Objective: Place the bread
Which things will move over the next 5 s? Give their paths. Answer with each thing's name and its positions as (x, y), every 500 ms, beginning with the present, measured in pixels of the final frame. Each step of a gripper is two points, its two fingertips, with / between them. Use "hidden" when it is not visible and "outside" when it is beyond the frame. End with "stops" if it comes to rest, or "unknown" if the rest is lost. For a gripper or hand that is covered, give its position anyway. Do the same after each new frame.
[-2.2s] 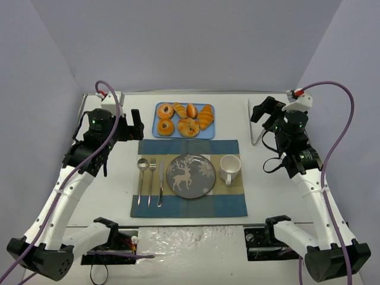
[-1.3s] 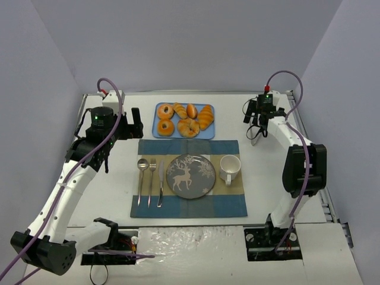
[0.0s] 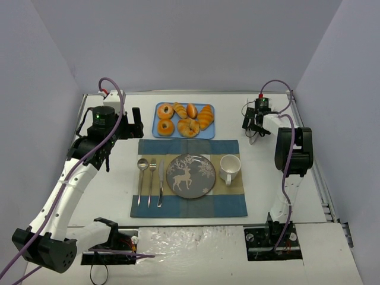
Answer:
metal tongs: (257, 121) (258, 122) (259, 117) (252, 112) (232, 116) (220, 118) (213, 121) (212, 124) stops
right gripper: (245, 128)/(263, 135) (249, 130)/(263, 135) (250, 126)/(262, 130) (244, 123)/(256, 125) (227, 125)/(240, 124) (217, 128)/(230, 126) (212, 132)/(224, 129) (210, 135)/(223, 132) stops

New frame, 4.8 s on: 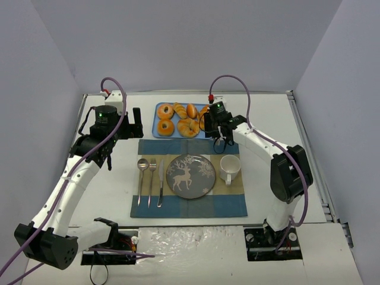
large striped croissant: (205, 117) (205, 117) (205, 118) (205, 118) (210, 104) (191, 127) (178, 152) (178, 161) (178, 167) stops
metal tongs: (210, 125) (210, 124) (210, 126) (210, 126) (216, 116) (205, 139) (195, 162) (195, 171) (194, 177) stops
right gripper: (208, 136)/(221, 132) (207, 135)/(220, 131) (207, 137)/(219, 134) (208, 137)/(220, 134) (214, 129)/(225, 125) (207, 152)/(216, 144) (200, 174)/(207, 164) (200, 184)/(207, 174) (199, 192)/(208, 180) (198, 195)/(208, 180) (198, 195)/(208, 180)

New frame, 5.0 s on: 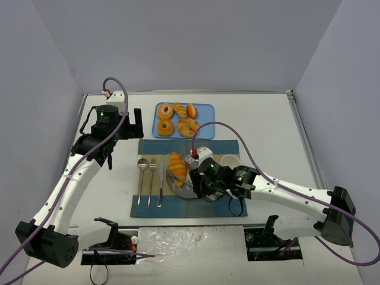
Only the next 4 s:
metal tongs: (193, 179) (192, 167) (226, 115) (249, 112) (260, 115) (258, 125) stops
right gripper: (198, 195)/(208, 180) (198, 185)/(208, 170) (224, 129)/(239, 125) (241, 123)/(255, 124) (249, 123)/(265, 127) (246, 131)/(266, 136) (246, 130)/(268, 137) (247, 127)/(268, 134) (249, 110)/(261, 116)

